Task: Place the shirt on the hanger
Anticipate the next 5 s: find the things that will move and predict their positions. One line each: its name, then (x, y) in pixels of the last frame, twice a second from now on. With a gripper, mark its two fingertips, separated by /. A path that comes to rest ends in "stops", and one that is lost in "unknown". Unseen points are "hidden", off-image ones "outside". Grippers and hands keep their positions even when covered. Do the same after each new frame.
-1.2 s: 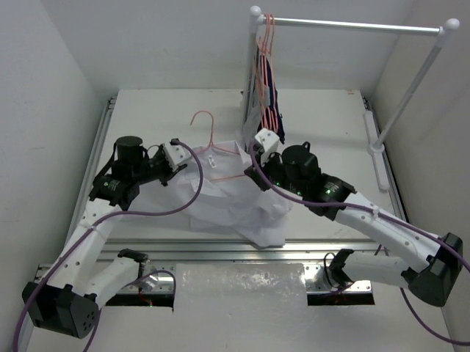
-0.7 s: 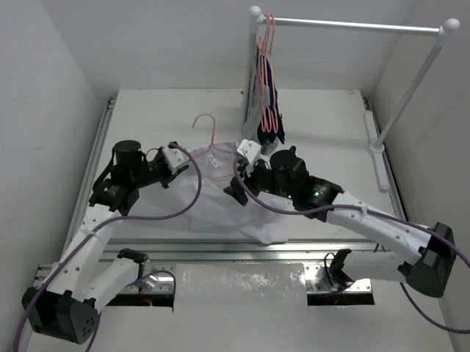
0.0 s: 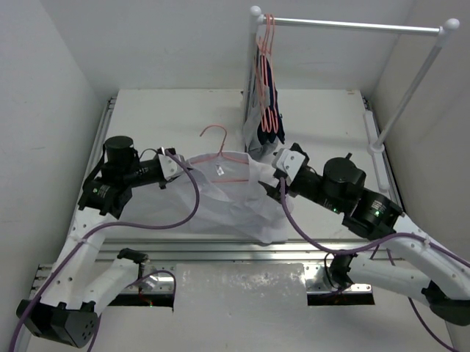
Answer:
white shirt: (220, 201) (222, 203) (225, 202) (229, 202) (238, 206) (260, 213) (286, 201) (313, 169) (336, 134) (348, 117) (345, 117)
pink hanger: (220, 161) (221, 169) (222, 168) (226, 168) (239, 175) (275, 186) (315, 171) (357, 123) (392, 71) (397, 52) (390, 52)
robot's left gripper: (193, 167)/(193, 167) (194, 172)/(194, 172) (197, 171)/(197, 171) (201, 170)/(201, 171) (199, 161)/(203, 190) (195, 147)/(203, 175) (196, 146)/(205, 174) (194, 146)/(203, 175) (194, 144)/(203, 173) stops
robot's right gripper: (259, 180)/(273, 155) (252, 184)/(259, 162) (239, 177)/(239, 177) (233, 182)/(233, 182) (248, 192)/(249, 192) (285, 208)/(285, 208) (326, 196)/(326, 196) (344, 156)/(344, 156) (375, 96)/(376, 96) (382, 75)/(382, 75) (376, 77)/(376, 77)

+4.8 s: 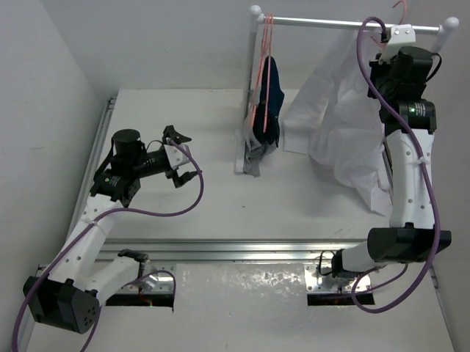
white shirt: (347, 117) (344, 116) (342, 123) (342, 125) (341, 125) (339, 124) stops
pink hanger: (392, 53) (386, 50) (379, 65) (376, 67) (373, 67) stops
robot's left gripper: (193, 142)/(202, 171) (193, 141)/(202, 170) (194, 142)/(203, 171) (195, 143)/(204, 171) (193, 144)/(203, 173) (192, 144)/(202, 174) (193, 145)/(202, 174) (194, 145)/(203, 174) (190, 147)/(200, 175) (189, 155)/(200, 180) (169, 171)/(188, 189)
robot's right gripper: (377, 77)/(378, 77) (373, 73)/(373, 73) (369, 86)/(369, 86) (353, 100)/(382, 102) (353, 117)/(386, 121) (342, 161)/(363, 167) (334, 167)/(343, 172) (340, 172)/(340, 172) (331, 173)/(351, 185) (324, 186)/(345, 198) (321, 195)/(340, 207)

